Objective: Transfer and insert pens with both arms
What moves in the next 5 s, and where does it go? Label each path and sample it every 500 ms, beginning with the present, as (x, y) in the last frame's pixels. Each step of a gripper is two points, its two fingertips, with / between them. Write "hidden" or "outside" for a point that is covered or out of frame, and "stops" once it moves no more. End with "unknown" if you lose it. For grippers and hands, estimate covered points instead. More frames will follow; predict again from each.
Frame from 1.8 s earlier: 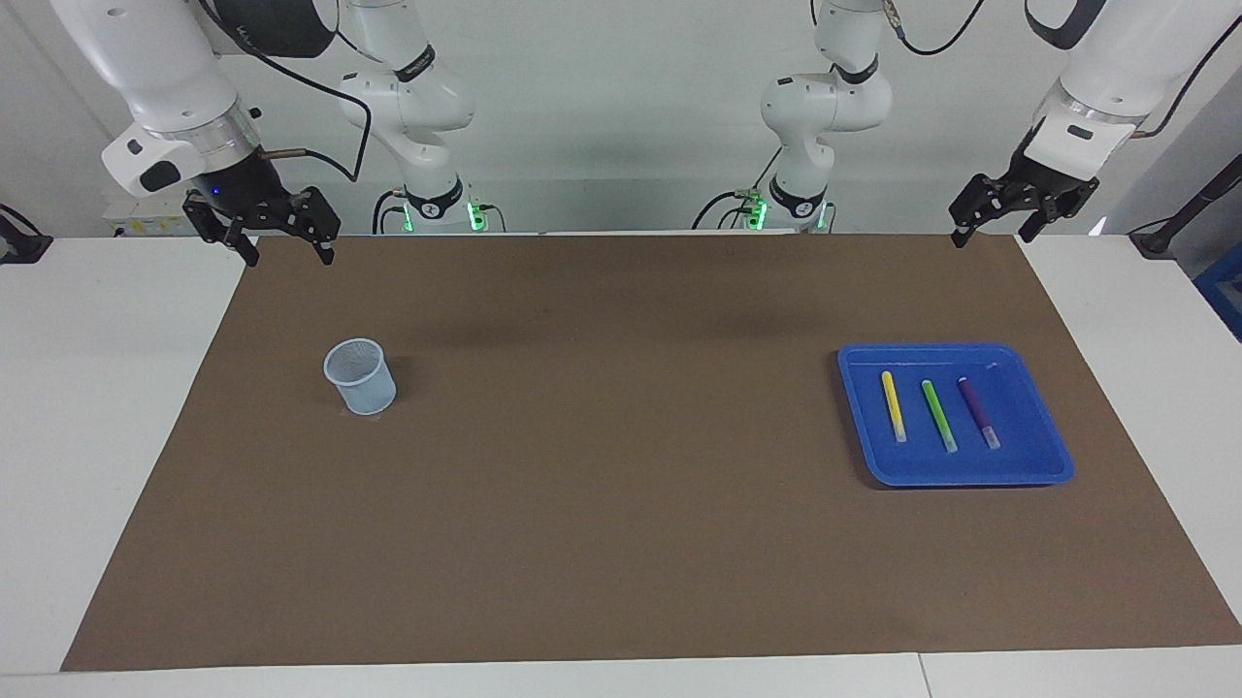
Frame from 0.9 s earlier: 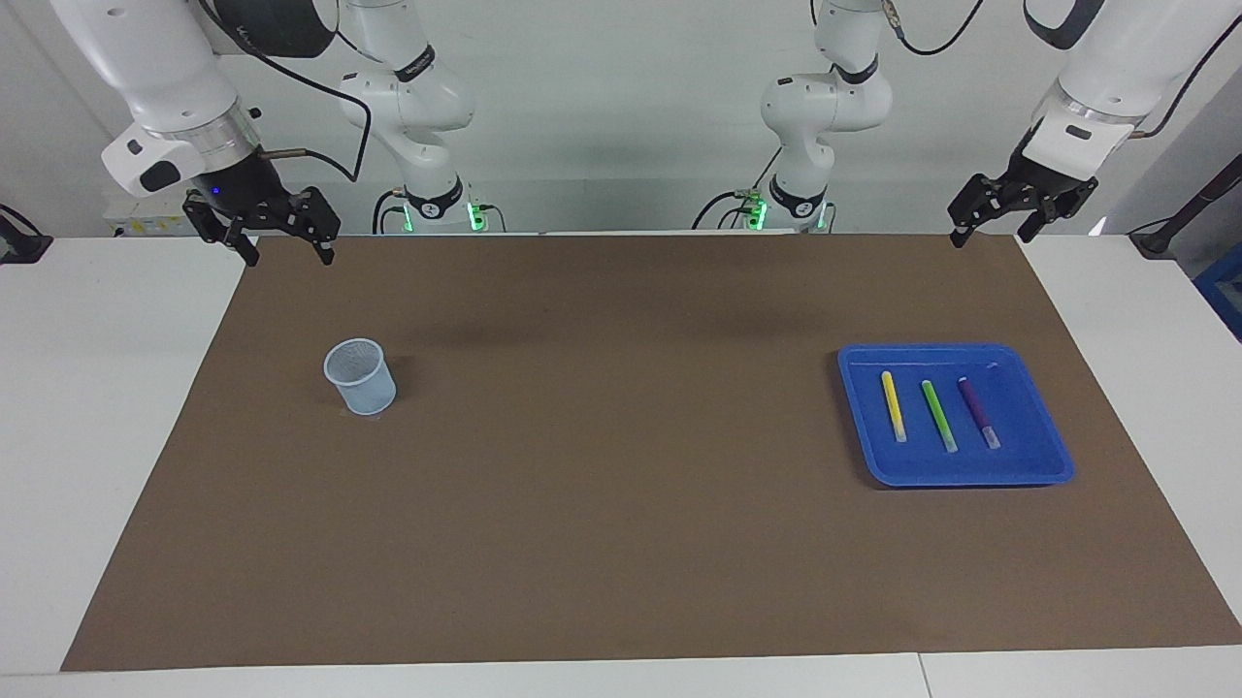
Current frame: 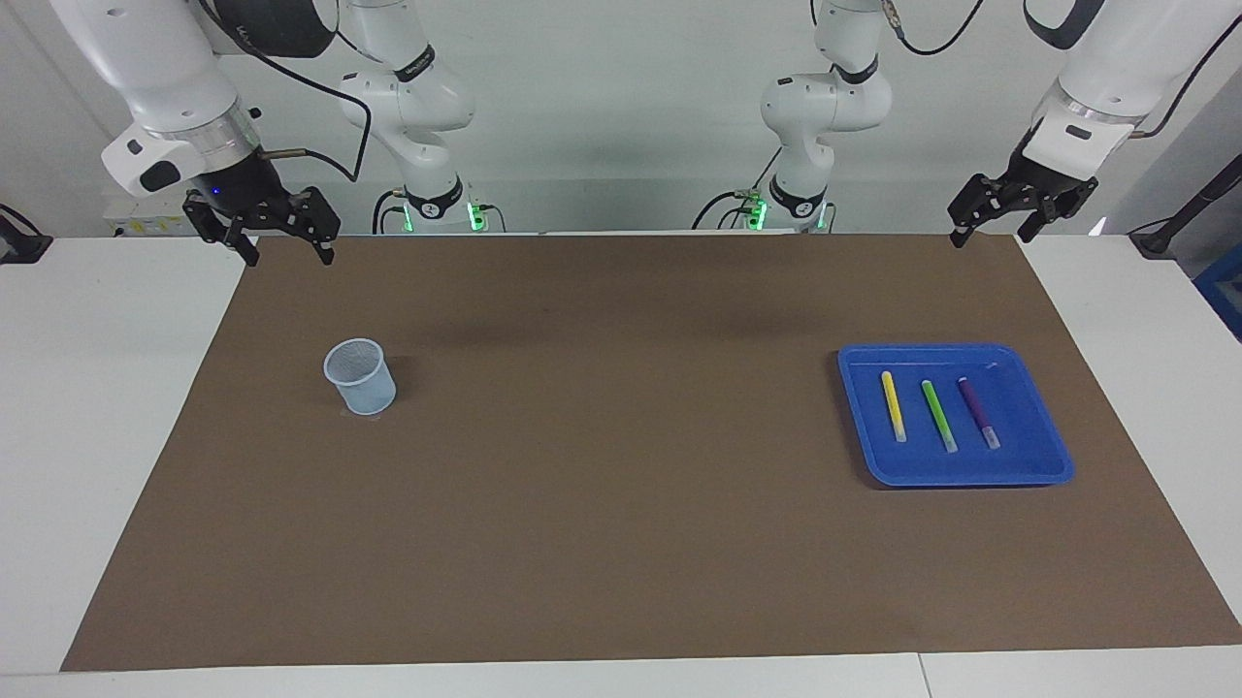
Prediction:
robot's left gripper: (960, 241)/(1023, 236) (959, 241)/(1022, 236) (959, 241)/(1022, 236) (963, 241)/(1026, 235) (961, 240)/(1024, 235) (948, 241)/(1012, 237) (923, 258)/(982, 255) (900, 286)/(955, 283) (883, 334)/(935, 331) (875, 371)/(921, 367) (865, 398)/(909, 394)
robot's right gripper: (256, 261)/(326, 260) (256, 261)/(326, 260) (256, 261)/(326, 260) (256, 261)/(326, 260) (256, 261)/(326, 260) (256, 261)/(326, 260) (256, 261)/(326, 260) (256, 261)/(326, 260) (256, 261)/(326, 259) (284, 266)/(356, 261) (348, 279)/(411, 270)

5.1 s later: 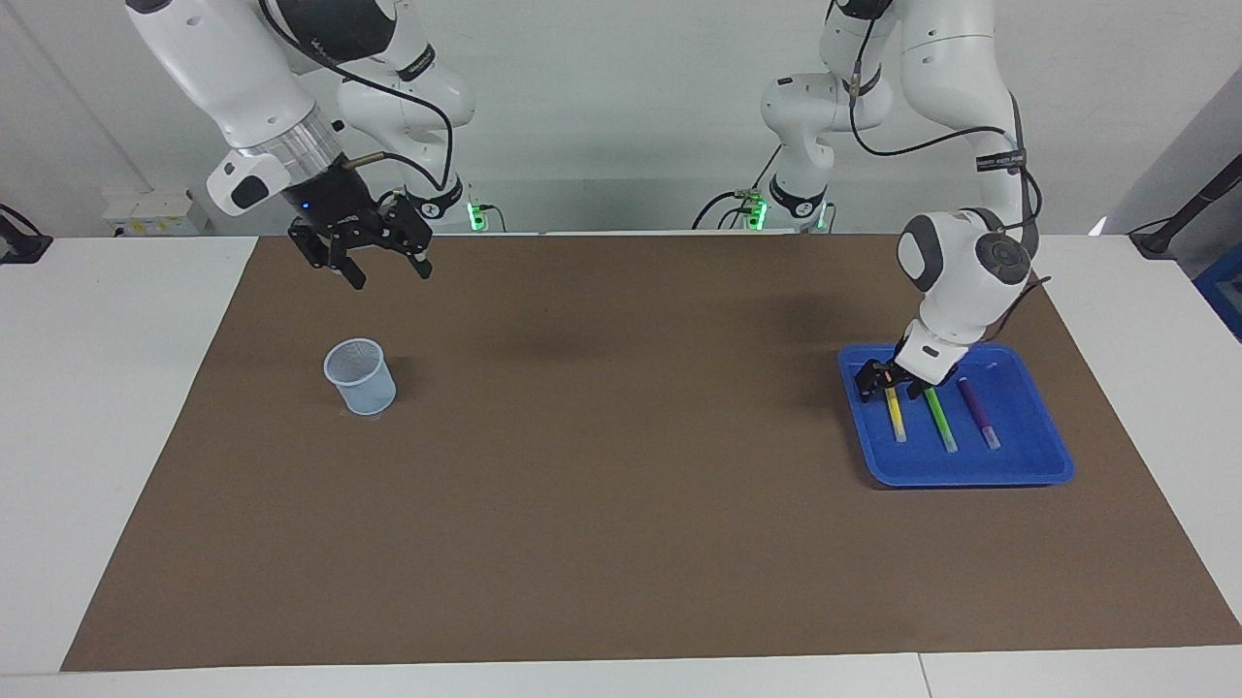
yellow pen: (893, 407) (893, 407) (893, 407) (885, 411) (885, 401) (859, 369) (799, 325) (756, 296) (731, 283) (718, 274) (713, 270)
robot's left gripper: (865, 400)/(909, 396) (870, 415)/(908, 411) (876, 424)/(904, 421) (885, 426)/(894, 425) (888, 419)/(897, 418) (872, 390)/(880, 387) (804, 339)/(808, 332) (767, 311)/(767, 302) (739, 301)/(738, 292) (724, 291)/(724, 282) (719, 287)/(718, 277)
robot's right gripper: (360, 283)/(422, 274) (437, 295)/(494, 286) (466, 295)/(519, 289) (504, 282)/(552, 279) (529, 274)/(575, 270) (558, 264)/(603, 259) (606, 255)/(652, 246) (652, 255)/(700, 243) (664, 252)/(713, 237) (673, 258)/(710, 246) (676, 260)/(708, 249)

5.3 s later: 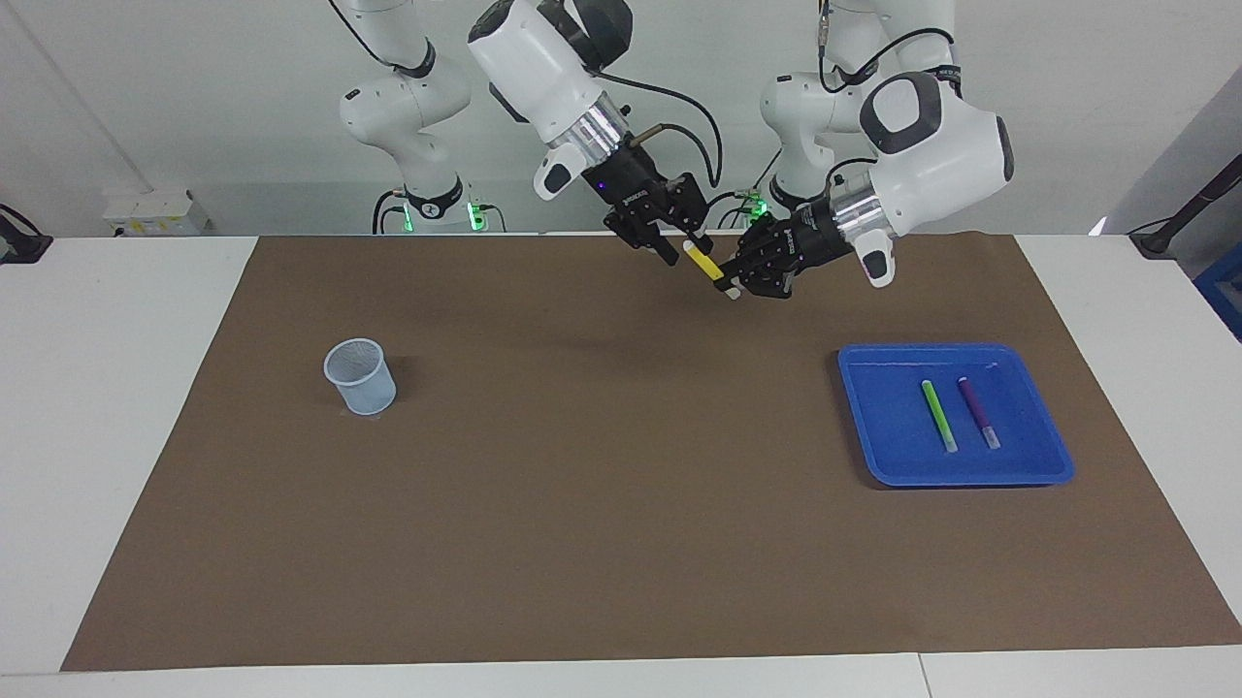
yellow pen: (712, 269) (712, 269) (712, 269) (712, 270) (710, 273) (704, 273) (646, 295) (578, 322) (432, 332) (346, 342) (350, 361)
robot's left gripper: (719, 286)/(718, 277) (719, 287)/(718, 277) (719, 287)/(718, 278) (718, 287)/(717, 278) (720, 289)/(718, 279) (712, 289)/(710, 274) (705, 294)/(701, 246) (707, 295)/(702, 247) (724, 300)/(737, 267) (811, 308)/(840, 290) (888, 317)/(930, 310)
robot's right gripper: (676, 261)/(708, 251) (687, 256)/(714, 247) (685, 258)/(712, 249) (692, 257)/(706, 252) (690, 261)/(700, 258) (686, 264)/(696, 261) (659, 283)/(670, 279) (582, 314)/(594, 310) (406, 325)/(419, 322) (317, 324)/(330, 320) (321, 344)/(334, 341)

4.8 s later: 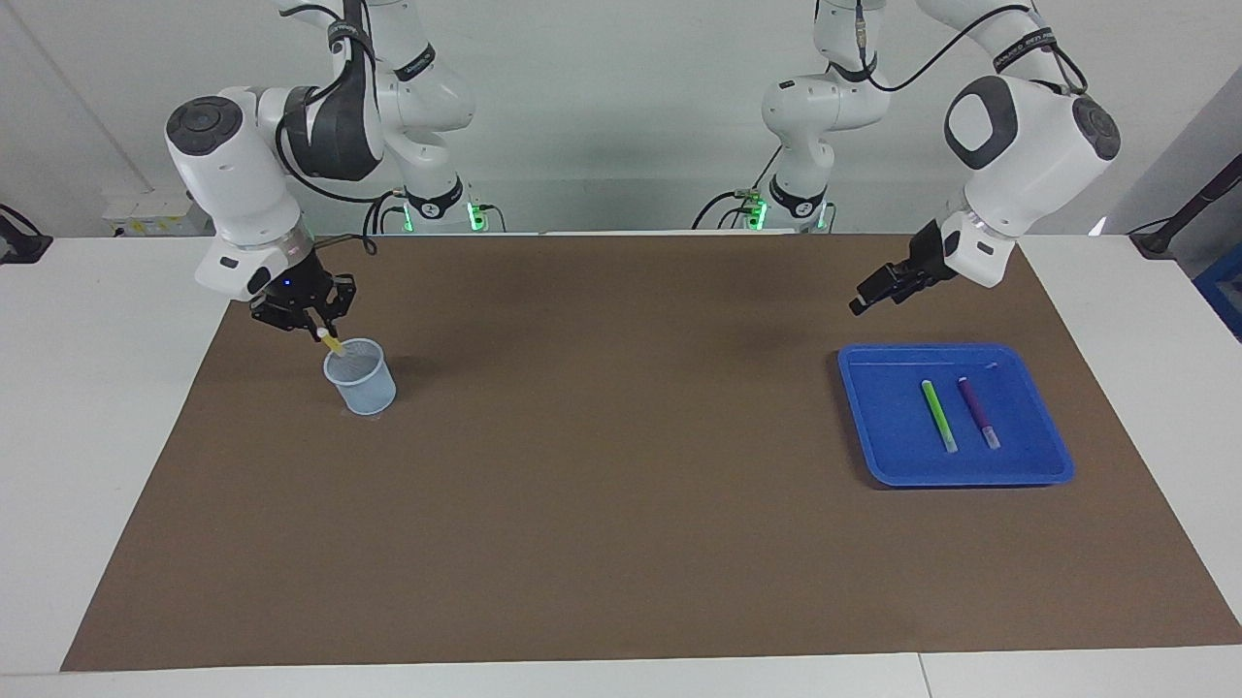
yellow pen: (342, 353) (362, 373) stops
green pen: (939, 417) (939, 417) (939, 417) (939, 417) (939, 417) (935, 416) (933, 410) (907, 391) (855, 358) (797, 329) (748, 308)
robot's left gripper: (857, 310)/(894, 300) (911, 343)/(958, 339) (927, 387)/(977, 389) (921, 411)/(971, 413) (917, 421)/(962, 423) (930, 426)/(943, 426) (930, 422)/(939, 423) (919, 411)/(928, 409) (865, 377)/(872, 372) (798, 340)/(799, 332) (749, 320)/(749, 310)
robot's right gripper: (319, 339)/(332, 335) (330, 345)/(346, 341) (336, 345)/(396, 330) (412, 327)/(468, 315) (463, 322)/(512, 316) (470, 318)/(518, 314) (491, 315)/(536, 312) (503, 311)/(548, 308) (504, 310)/(548, 308) (522, 303)/(566, 300) (605, 278)/(650, 266)

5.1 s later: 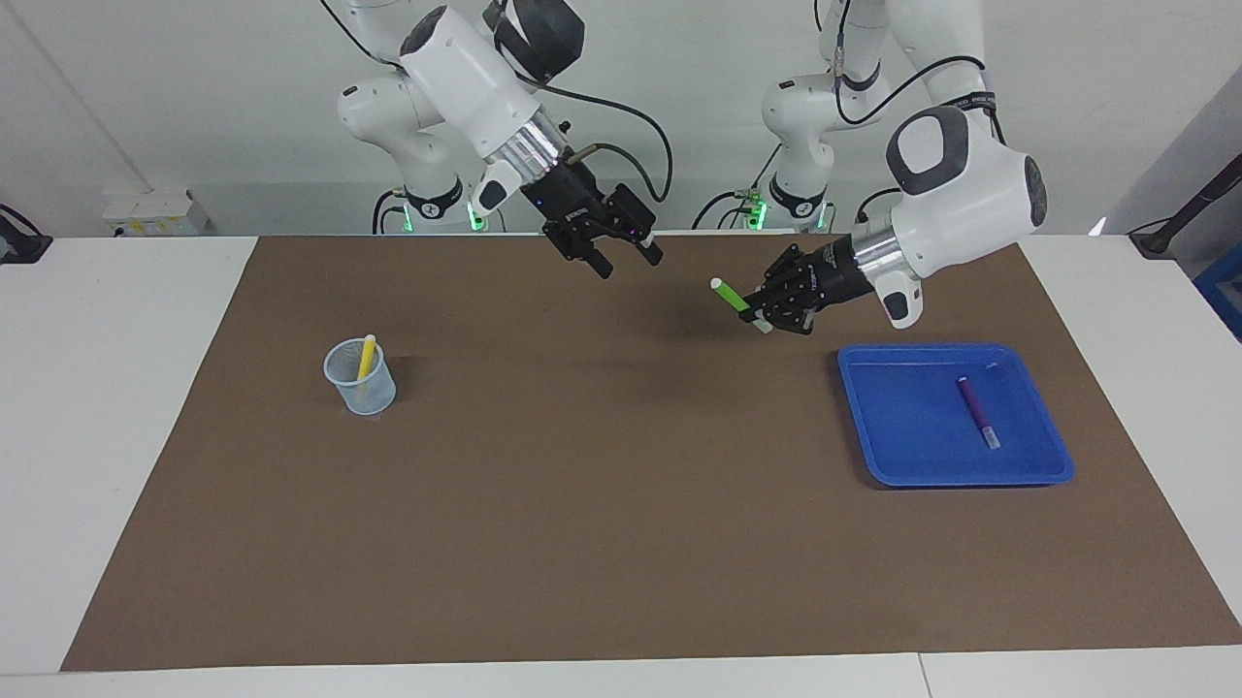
green pen: (741, 304) (719, 290) (708, 283) (707, 283) (706, 283) (706, 282) (706, 281) (704, 281) (689, 288) (583, 322) (471, 336)
robot's left gripper: (742, 316)/(742, 306) (723, 302)/(723, 292) (711, 297)/(711, 286) (710, 296)/(710, 286) (709, 295)/(709, 284) (709, 294)/(709, 284) (707, 293)/(707, 283) (705, 293)/(705, 283) (701, 295)/(701, 275) (707, 293)/(709, 244) (758, 302)/(776, 268)
robot's right gripper: (618, 271)/(665, 257) (659, 281)/(707, 264) (665, 284)/(714, 266) (658, 282)/(708, 267) (658, 270)/(711, 253) (655, 276)/(709, 260) (665, 277)/(703, 266) (682, 274)/(694, 271) (675, 282)/(686, 279) (572, 319)/(584, 317) (376, 319)/(390, 316)

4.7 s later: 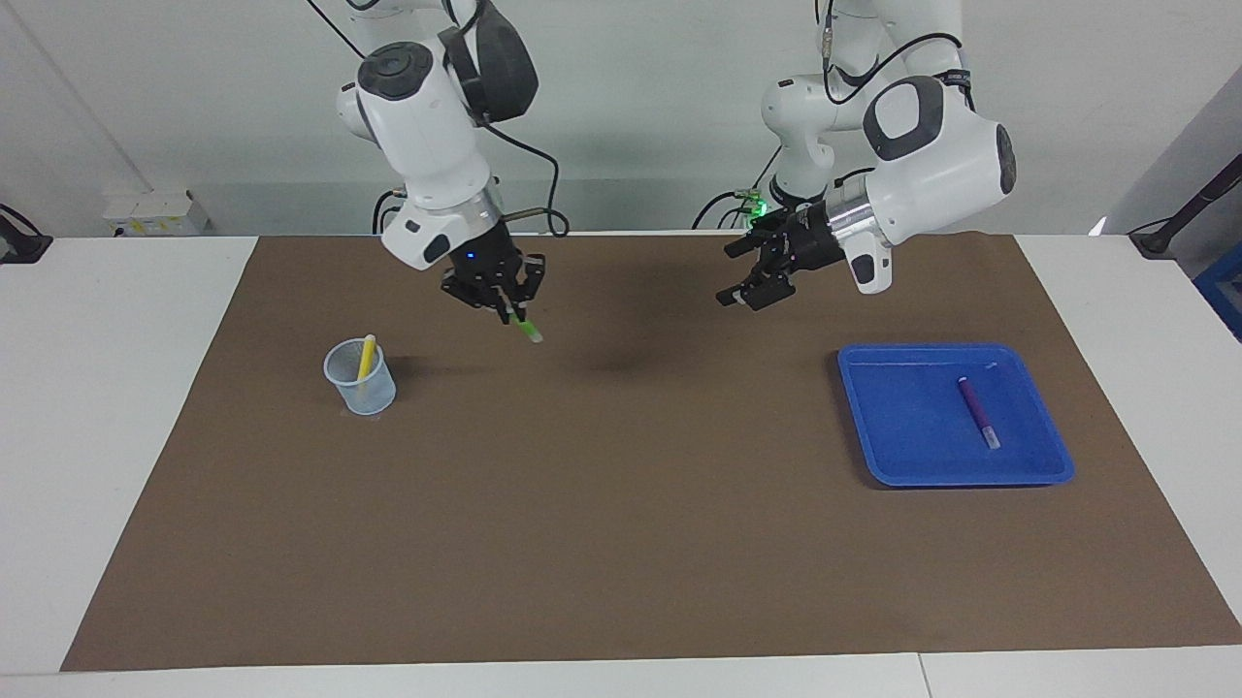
green pen: (522, 322) (429, 347) (351, 371) (361, 386) stops
robot's left gripper: (724, 299)/(731, 256) (809, 309)/(833, 283) (880, 307)/(921, 297) (940, 327)/(989, 323) (955, 371)/(1006, 370) (949, 395)/(999, 394) (962, 413)/(1012, 413) (962, 422)/(1007, 422) (978, 426)/(996, 426) (981, 426)/(990, 426) (975, 421)/(984, 420)
robot's right gripper: (490, 319)/(502, 317) (329, 327)/(341, 323) (330, 356)/(342, 353) (307, 355)/(362, 340) (345, 347)/(406, 330) (451, 326)/(504, 316) (526, 312)/(574, 307) (546, 310)/(594, 305) stops

